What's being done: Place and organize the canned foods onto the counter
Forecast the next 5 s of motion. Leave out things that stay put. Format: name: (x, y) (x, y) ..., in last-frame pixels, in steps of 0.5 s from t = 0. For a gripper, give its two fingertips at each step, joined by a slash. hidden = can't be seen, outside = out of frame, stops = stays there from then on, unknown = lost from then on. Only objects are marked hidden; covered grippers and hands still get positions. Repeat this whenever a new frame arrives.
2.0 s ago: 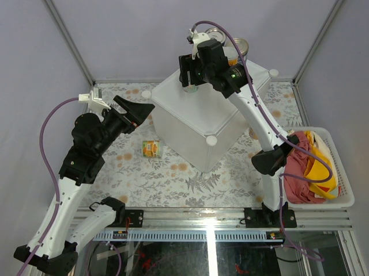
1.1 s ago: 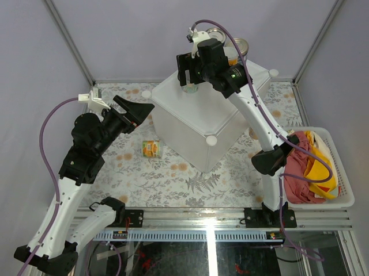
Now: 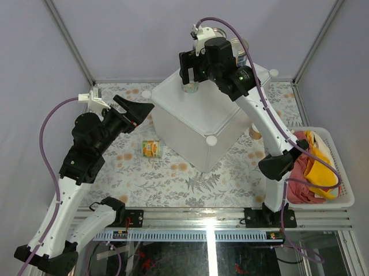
robot's left gripper: (143, 112)/(153, 104) (141, 112)/(150, 104) (139, 112)/(148, 103) (138, 112)/(147, 104) (139, 114)/(148, 106) (137, 116)/(146, 108) (134, 117)/(144, 108) stops
robot's right gripper: (180, 73)/(200, 66) (183, 74)/(205, 63) (193, 77)/(215, 66) (239, 87)/(265, 90) (260, 114)/(280, 127) (257, 119)/(270, 135) (252, 120)/(262, 137) (254, 121)/(264, 137) stops

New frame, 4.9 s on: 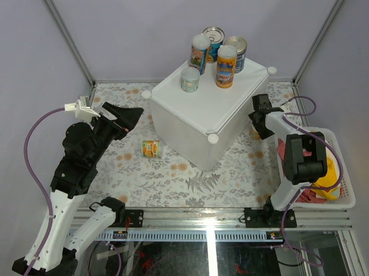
short orange can with white lid: (257, 130) (257, 131) (258, 131) (262, 127) (265, 113) (267, 95) (241, 83) (223, 82) (215, 86) (213, 87) (212, 88)
robot's left gripper: (132, 117)/(142, 108) (132, 117)/(143, 108) (135, 117)/(146, 108) (138, 117)/(149, 108) stops
robot's right gripper: (255, 121)/(263, 135) (255, 122)/(262, 135) (255, 125)/(265, 136) (256, 121)/(269, 130) (261, 111)/(277, 118) (262, 90)/(280, 95) (235, 77)/(252, 79) (212, 78)/(230, 77) (206, 82)/(224, 80) (204, 85)/(222, 83) (202, 88)/(220, 85)

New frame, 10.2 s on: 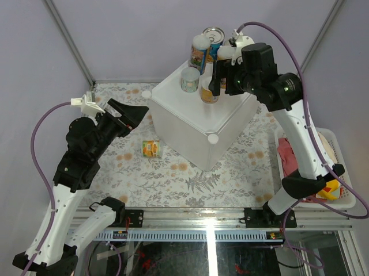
robot's left gripper: (137, 115)/(147, 107) (134, 125)/(145, 115) (132, 144)/(145, 132) (126, 153)/(138, 136) (123, 159)/(132, 140) (119, 163)/(126, 143) (116, 161)/(123, 141) (114, 163)/(121, 143) stops
robot's right gripper: (209, 86)/(230, 83) (201, 82)/(222, 75) (163, 111)/(181, 96) (153, 141)/(165, 123) (151, 159)/(159, 140) (153, 159)/(159, 140) (152, 159)/(157, 141) (152, 158)/(158, 140) (153, 160)/(158, 142) (159, 168)/(164, 153) (153, 168)/(162, 153)

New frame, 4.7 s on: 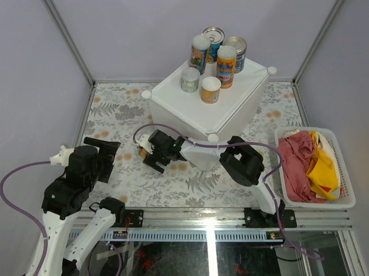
short yellow and green fruit can: (149, 152) (149, 154) (151, 154) hidden hidden hidden (163, 172) (164, 175) (164, 175) (163, 174) (162, 173)
robot's left gripper: (113, 163)/(119, 142) (113, 163)/(119, 143) (113, 163)/(119, 143) (113, 163)/(119, 143) (113, 163)/(119, 142) (113, 163)/(119, 142) (113, 163)/(119, 143) (111, 161)/(117, 141) (107, 154)/(112, 134) (108, 153)/(115, 133) (109, 153)/(116, 133)
robot's right gripper: (157, 169)/(164, 154) (151, 166)/(161, 152) (153, 165)/(163, 152) (152, 169)/(161, 154) (163, 177)/(171, 161) (160, 179)/(168, 163) (158, 180)/(167, 163) (160, 180)/(169, 163) (159, 178)/(169, 161) (159, 183)/(170, 165) (157, 180)/(170, 163)

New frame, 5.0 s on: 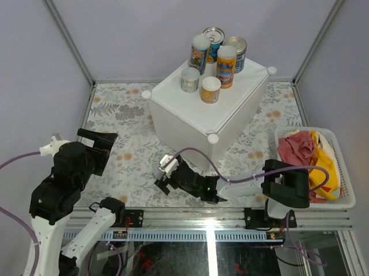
short yellow and green fruit can: (161, 172) (161, 172) (161, 172) (160, 172) (158, 172) (155, 170) (152, 169) (149, 165) (143, 143) (158, 109) (170, 103)
robot's left gripper: (109, 153)/(116, 133) (109, 153)/(117, 134) (108, 154)/(117, 134) (109, 156)/(118, 137) (109, 157)/(118, 138) (109, 156)/(118, 137) (108, 152)/(117, 133) (106, 146)/(115, 128) (105, 142)/(113, 123) (110, 136)/(120, 118) (113, 135)/(123, 118)
robot's right gripper: (157, 180)/(170, 164) (156, 180)/(170, 164) (156, 182)/(169, 166) (154, 180)/(166, 163) (150, 177)/(164, 161) (150, 175)/(161, 161) (146, 175)/(156, 160) (139, 166)/(151, 149) (129, 143)/(144, 125) (144, 103)/(163, 89) (158, 95)/(177, 85)

